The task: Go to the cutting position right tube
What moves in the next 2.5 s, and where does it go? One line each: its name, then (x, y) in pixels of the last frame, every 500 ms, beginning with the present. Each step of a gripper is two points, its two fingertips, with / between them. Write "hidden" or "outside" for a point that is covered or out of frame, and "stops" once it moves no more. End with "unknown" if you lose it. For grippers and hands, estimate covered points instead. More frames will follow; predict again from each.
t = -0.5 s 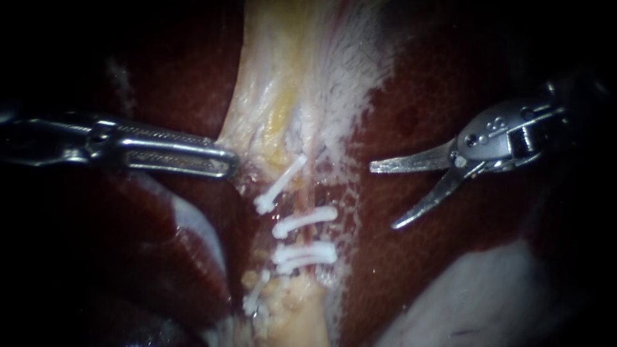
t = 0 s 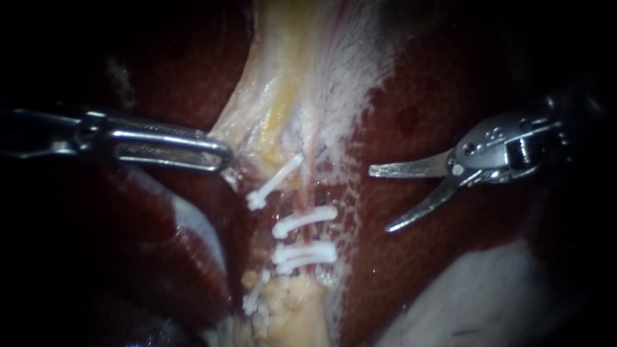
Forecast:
pale yellowish gallbladder neck: (278, 92) (258, 92) stops
white surgical clip: (275, 182) (228, 164) (224, 170) stops
left gripper: (231, 152)/(227, 166) (188, 109)/(183, 127) (183, 116)/(178, 134) stops
right gripper: (369, 171)/(387, 230) (347, 201)/(358, 255) (322, 224)/(334, 272) (300, 228)/(303, 269) (292, 233)/(286, 263) (289, 234)/(279, 259)

